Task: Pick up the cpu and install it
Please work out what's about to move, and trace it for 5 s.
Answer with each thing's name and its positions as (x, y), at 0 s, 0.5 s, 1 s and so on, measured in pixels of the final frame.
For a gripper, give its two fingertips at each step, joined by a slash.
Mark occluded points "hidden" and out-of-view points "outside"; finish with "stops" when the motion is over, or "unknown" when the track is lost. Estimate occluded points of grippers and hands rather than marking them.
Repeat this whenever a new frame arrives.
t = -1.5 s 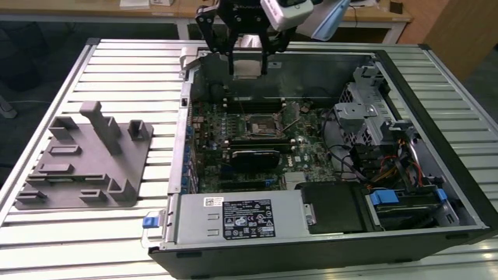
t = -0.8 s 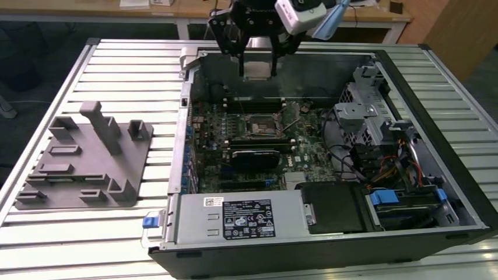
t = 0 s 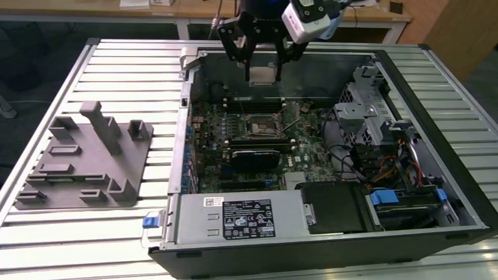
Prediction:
square silver CPU: (262, 75) (263, 78) (264, 80) (265, 83) (265, 86) (266, 88) (266, 91) (266, 92) (266, 94) stops
gripper: (274, 78)/(248, 78) (275, 81)/(250, 81) (275, 83)/(251, 83) (276, 86)/(252, 86) (276, 88)/(253, 88) (277, 91)/(253, 91) (277, 93)/(254, 93) (277, 94)/(254, 94) stops

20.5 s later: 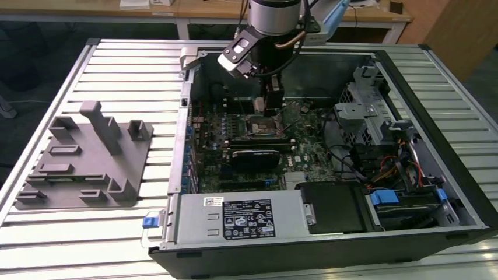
square silver CPU: (263, 104) (263, 105) (263, 107) (263, 108) (263, 108) (263, 109) (263, 110) (262, 111) stops
gripper: (268, 115)/(266, 100) (268, 117)/(265, 102) (268, 118)/(265, 104) (268, 119)/(265, 105) (268, 119)/(265, 105) (267, 121)/(264, 106) (267, 122)/(264, 108) stops

